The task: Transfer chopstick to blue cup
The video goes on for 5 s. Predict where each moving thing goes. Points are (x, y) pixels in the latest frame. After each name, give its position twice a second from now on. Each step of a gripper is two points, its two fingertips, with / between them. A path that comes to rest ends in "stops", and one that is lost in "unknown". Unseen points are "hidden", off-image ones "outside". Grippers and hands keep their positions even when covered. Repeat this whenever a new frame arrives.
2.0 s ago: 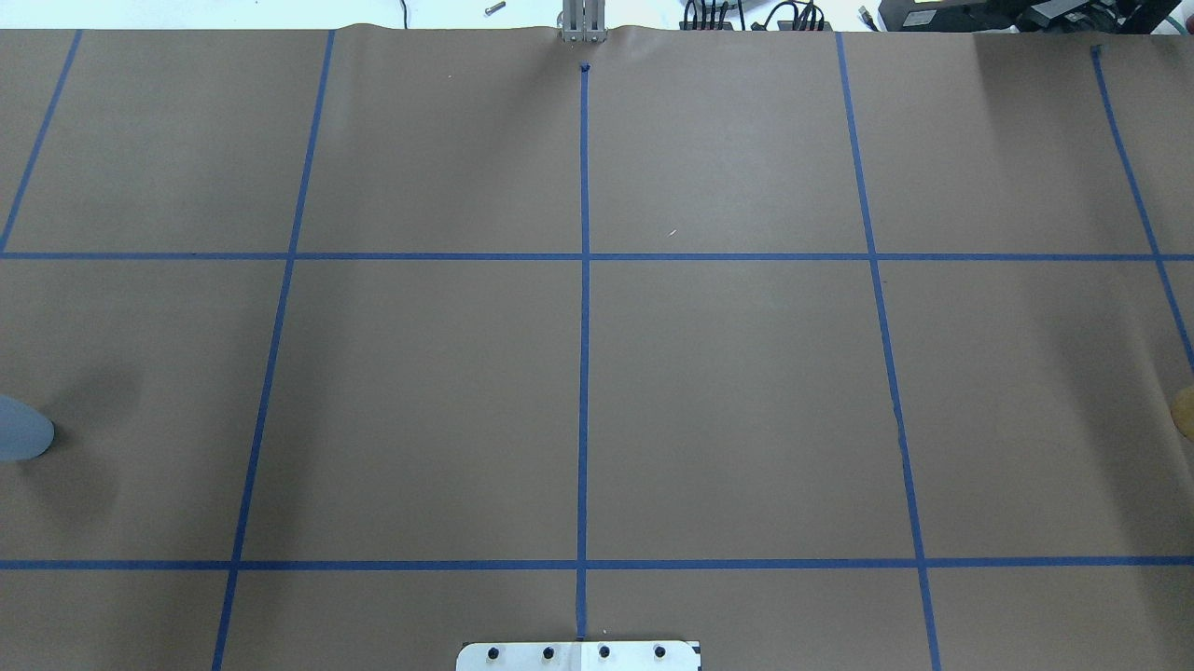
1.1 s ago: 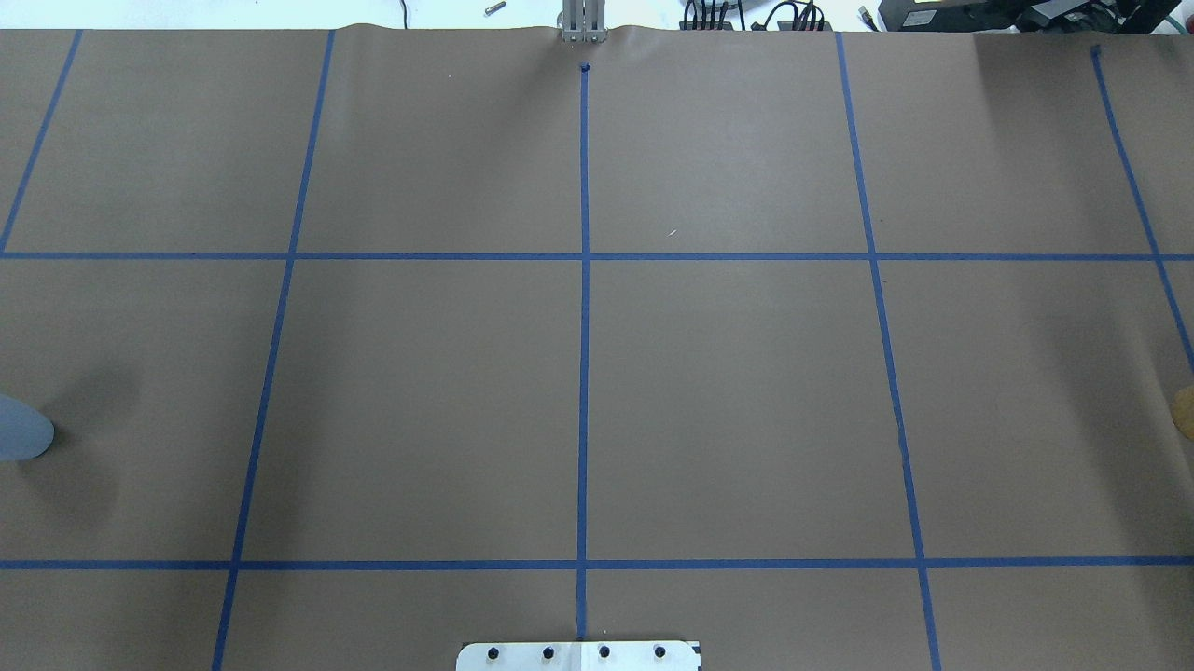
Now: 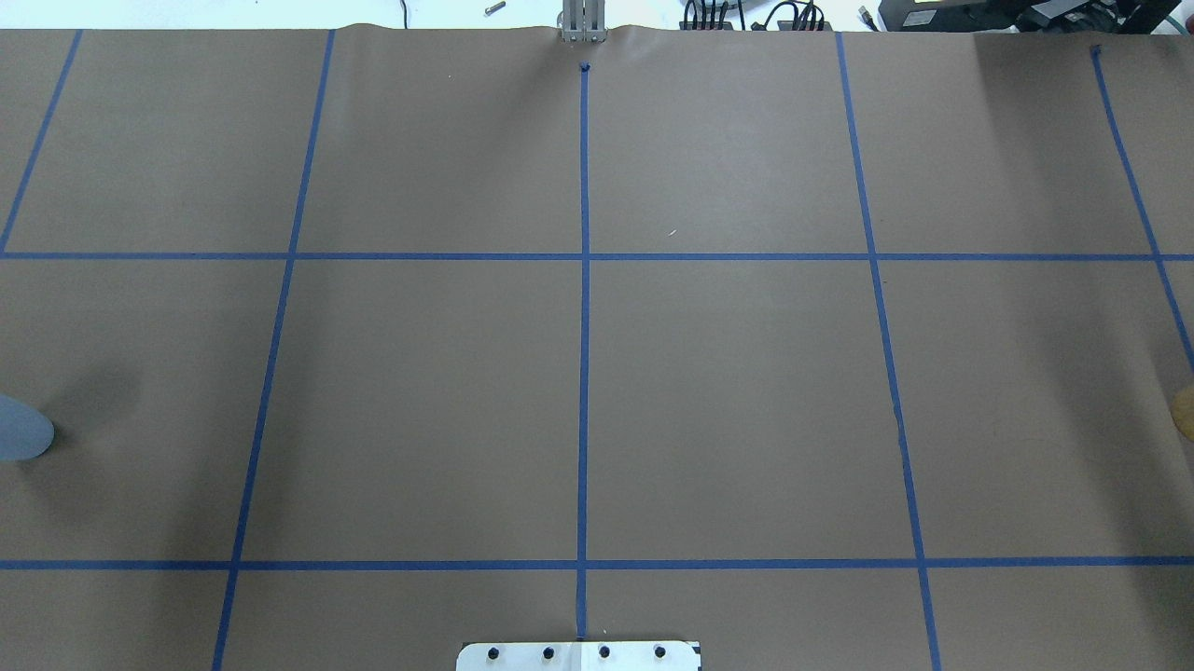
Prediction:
blue cup: (11, 427) (11, 427) (11, 427) (11, 427) (11, 427) (43, 396) (86, 353) (244, 326) (436, 306) (564, 340) (588, 348)
robot's left gripper: outside outside outside outside outside outside (36, 363)/(39, 364) (202, 290)/(205, 291) (410, 301)/(414, 301) (544, 335)/(548, 335) (563, 345)/(568, 345)

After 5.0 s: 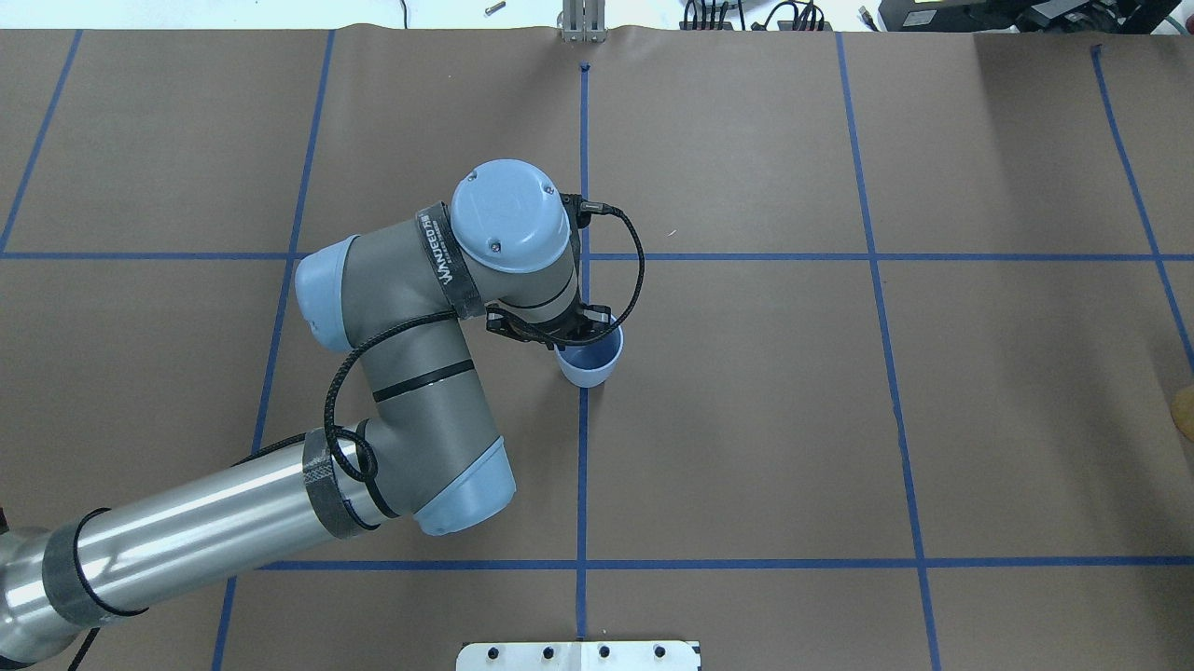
robot's left gripper: (563, 345)/(567, 345) (525, 320)/(588, 324) (339, 231)/(413, 257) (38, 151)/(93, 201) outside outside outside outside outside outside outside

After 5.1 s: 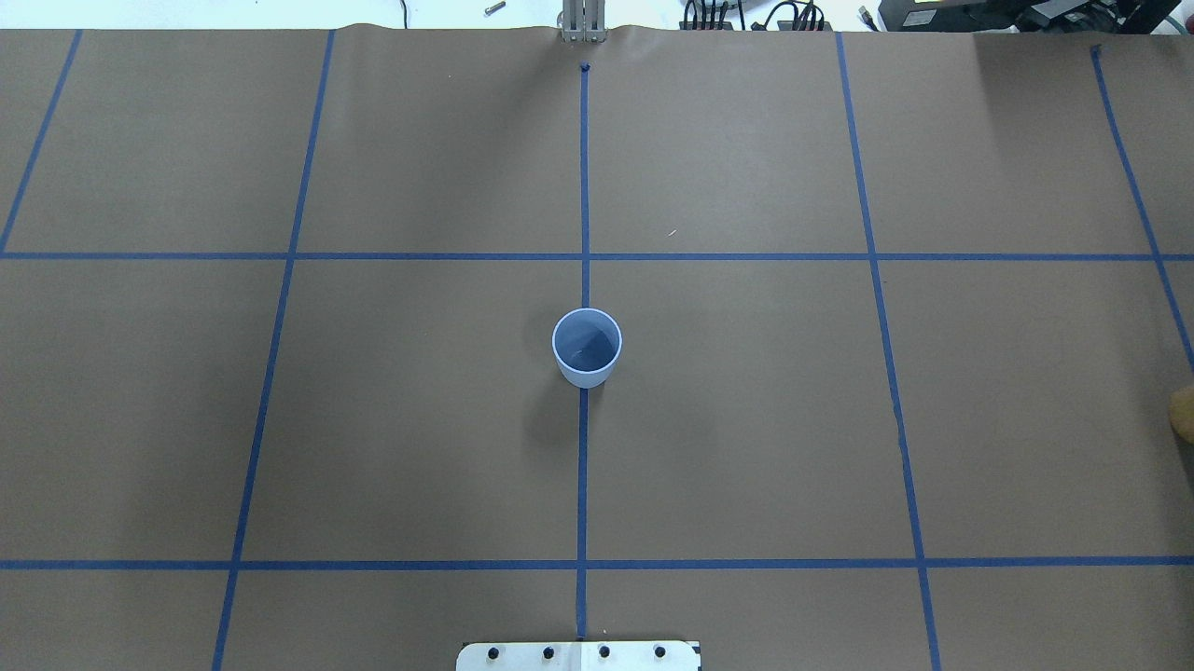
pink chopstick: hidden hidden hidden hidden hidden hidden hidden (942, 175) (762, 229) (668, 291) (631, 311)
robot's right gripper: outside outside outside outside outside outside outside (1018, 80)/(1024, 85) (817, 164)/(824, 169) (708, 231)/(715, 236) (666, 252)/(672, 257)

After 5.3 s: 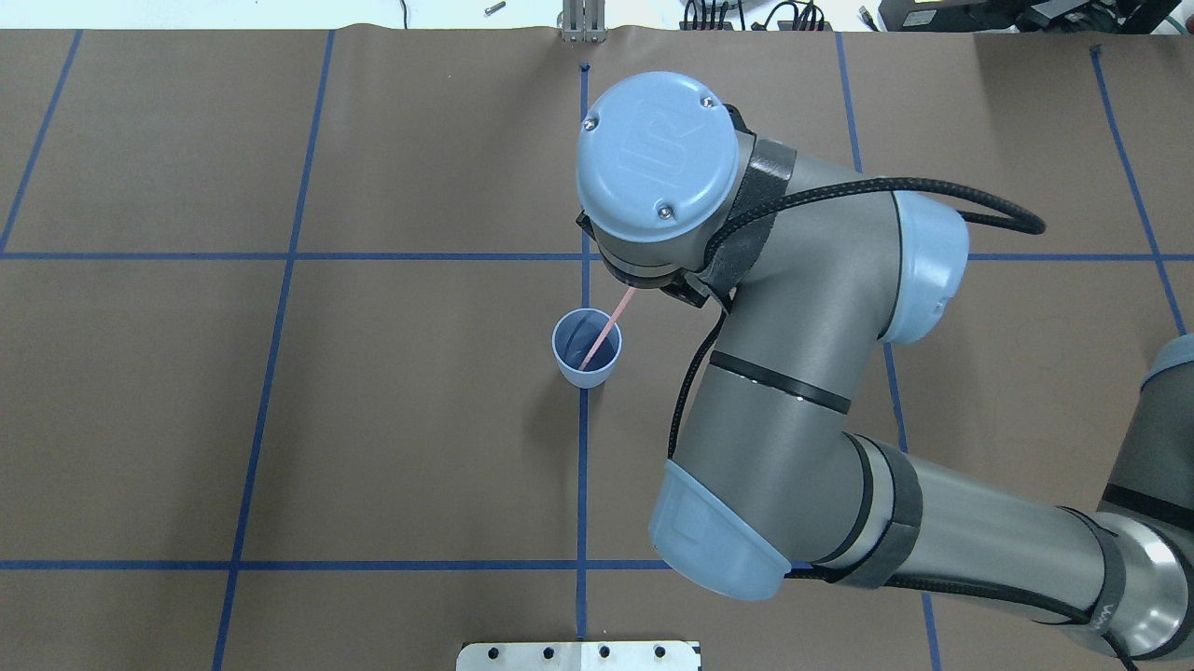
robot's right gripper: (642, 267)/(649, 271) (606, 258)/(638, 278) (646, 137)/(733, 177) (937, 45)/(1033, 59) outside outside outside outside outside outside outside

